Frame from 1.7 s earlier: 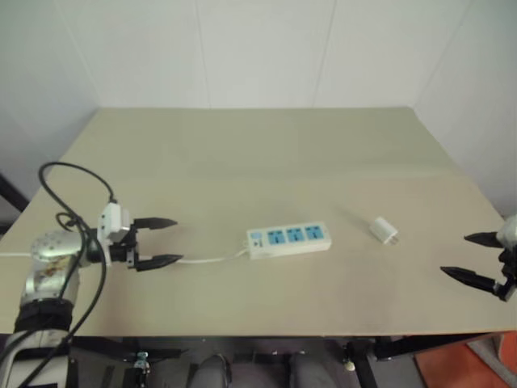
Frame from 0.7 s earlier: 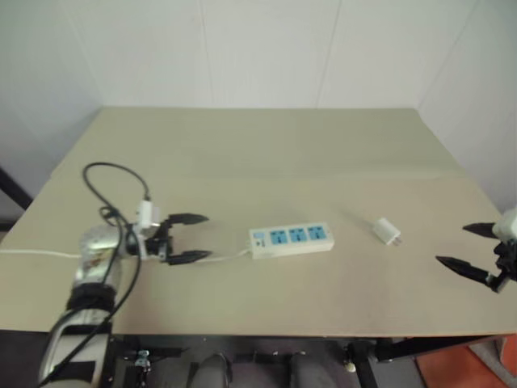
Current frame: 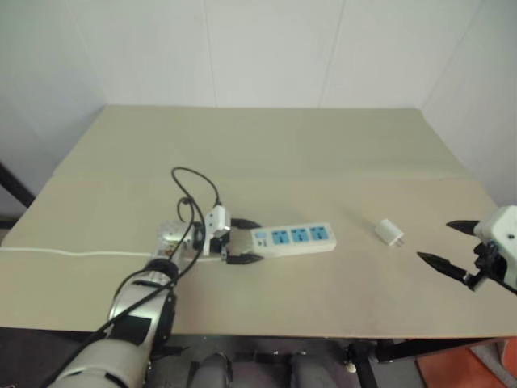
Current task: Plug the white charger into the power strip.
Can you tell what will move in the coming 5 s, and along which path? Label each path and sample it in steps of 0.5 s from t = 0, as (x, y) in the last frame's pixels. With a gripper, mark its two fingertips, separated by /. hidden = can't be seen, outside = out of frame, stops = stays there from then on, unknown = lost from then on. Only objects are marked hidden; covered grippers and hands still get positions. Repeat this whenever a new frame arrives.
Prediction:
white power strip with blue sockets: (293, 240) (293, 240) (293, 240) (297, 246) (300, 248) (300, 247) (298, 247) (297, 247) (294, 250) (291, 255) (289, 258)
white charger: (389, 232) (389, 232) (389, 232) (391, 232) (393, 232) (392, 232) (392, 232) (392, 233) (363, 230) (315, 226) (282, 228)
left gripper: (263, 226)/(264, 258) (265, 227)/(269, 256) (267, 227)/(274, 254) (270, 231)/(275, 259) (272, 233)/(277, 261) (272, 232)/(276, 260) (271, 232)/(275, 261) (270, 233)/(274, 261) (268, 235)/(272, 264) (264, 240)/(268, 269) (262, 242)/(266, 272)
right gripper: (446, 224)/(417, 252) (444, 224)/(415, 252) (443, 224)/(414, 251) (403, 208)/(380, 231) (382, 202)/(363, 222) (385, 208)/(368, 226) (386, 213)/(371, 228) (387, 218)/(374, 231) (359, 217)/(348, 229) (311, 213)/(304, 224) (277, 215)/(273, 228)

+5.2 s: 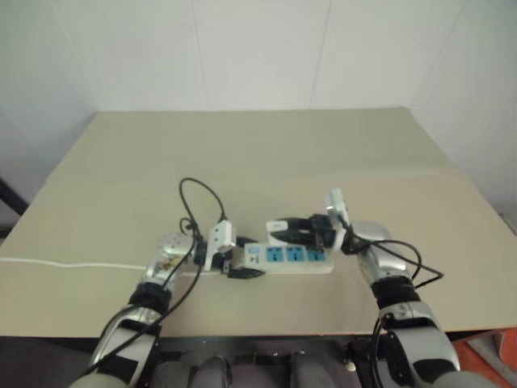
white charger: (277, 234) (277, 234) (274, 236) (274, 240) (276, 242) stops
left gripper: (262, 242)/(266, 272) (262, 242)/(267, 272) (262, 242)/(267, 272) (262, 242)/(267, 272) (263, 243)/(267, 273) (262, 244)/(266, 274) (261, 245)/(265, 275) (260, 245)/(264, 275) (259, 246)/(264, 277) (247, 245)/(250, 280) (217, 246)/(217, 281)
right gripper: (273, 221)/(269, 234) (273, 221)/(269, 234) (270, 223)/(267, 235) (270, 228)/(267, 241) (272, 230)/(269, 244) (271, 232)/(267, 247) (271, 233)/(267, 247) (270, 234)/(267, 249) (272, 231)/(269, 255) (292, 230)/(289, 262) (335, 234)/(334, 269)

